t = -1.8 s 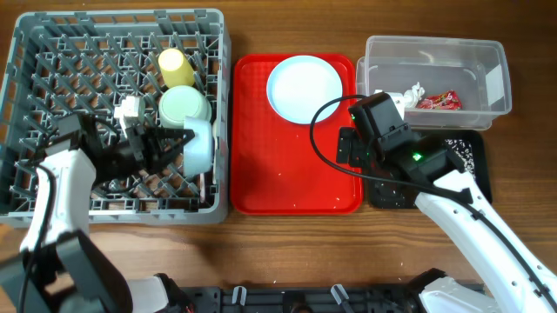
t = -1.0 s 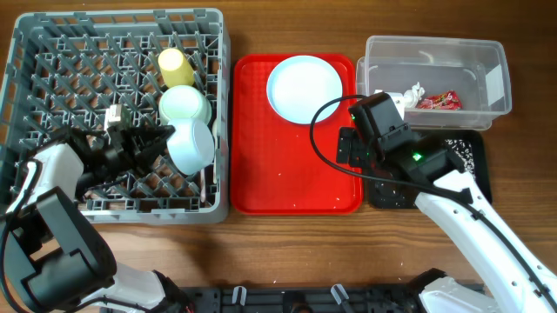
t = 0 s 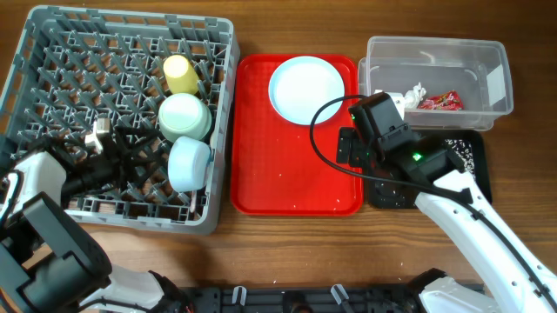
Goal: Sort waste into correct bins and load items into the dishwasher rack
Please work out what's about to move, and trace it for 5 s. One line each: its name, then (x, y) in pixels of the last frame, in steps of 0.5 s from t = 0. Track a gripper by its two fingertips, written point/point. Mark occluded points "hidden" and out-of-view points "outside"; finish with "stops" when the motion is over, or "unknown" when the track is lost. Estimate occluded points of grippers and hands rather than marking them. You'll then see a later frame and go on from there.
robot's left gripper: (162, 157)/(159, 133) (187, 139)/(187, 139) (197, 166)/(198, 166) (160, 156)/(160, 156) (177, 150)/(177, 150) (182, 122)/(187, 119) (208, 142)/(221, 138) (214, 142)/(220, 141) (219, 138)/(226, 136) (218, 143)/(233, 138) (285, 80)/(286, 80)

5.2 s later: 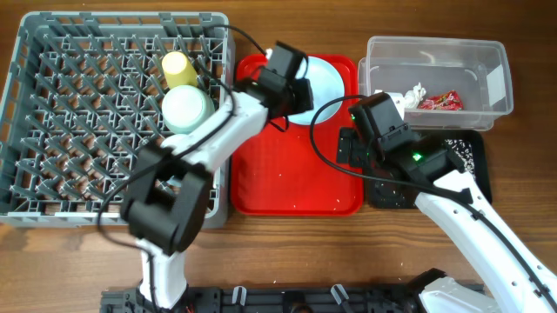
light blue plate: (305, 90) (301, 113) (297, 136) (295, 145) (298, 144) (303, 143) (288, 107) (137, 59) (111, 70) (98, 68) (111, 74)
robot's left gripper: (305, 99)/(305, 99) (296, 142)/(296, 142) (293, 176)/(296, 176) (255, 135)/(264, 135) (256, 132)/(268, 133) (259, 137)/(266, 137) (256, 108)/(256, 108) (69, 71)/(69, 71) (88, 80)/(88, 80) (65, 36)/(65, 36) (104, 55)/(104, 55)

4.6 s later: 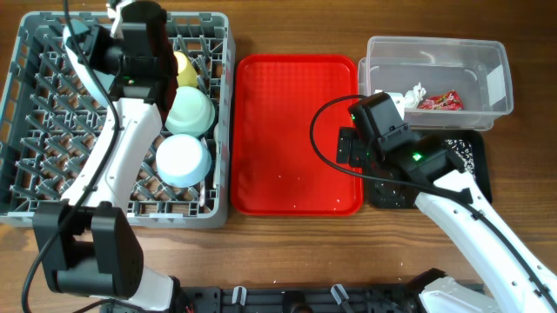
light blue plate: (94, 66) (115, 76) (137, 86) (154, 94) stops
robot's left gripper: (69, 41)/(69, 41) (106, 58)/(106, 58) (151, 64)/(151, 65) (143, 60)/(175, 69) (103, 67)/(144, 44) (115, 79)/(152, 54) stops
robot's right gripper: (347, 140)/(395, 143) (347, 140)/(395, 143) (347, 140)/(395, 143) (347, 140)/(395, 143) (347, 140)/(395, 143) (347, 140)/(395, 143) (348, 140)/(395, 143) (408, 148)/(459, 155) (470, 158)/(524, 164) (419, 150)/(466, 148) (392, 161)/(438, 157)

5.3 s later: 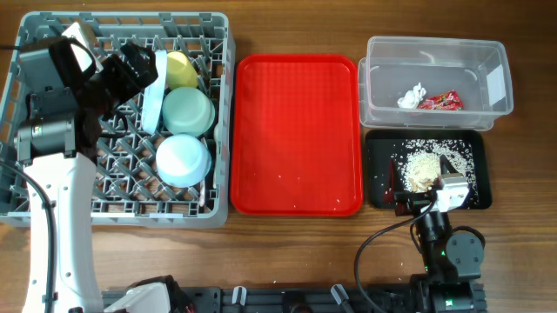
robot's left gripper: (116, 79)/(152, 54) (116, 79)/(152, 54) (116, 79)/(152, 54) (114, 128)/(155, 110) (142, 174)/(182, 171) (144, 158)/(184, 156) (147, 165)/(193, 165) (141, 164)/(190, 166) stops

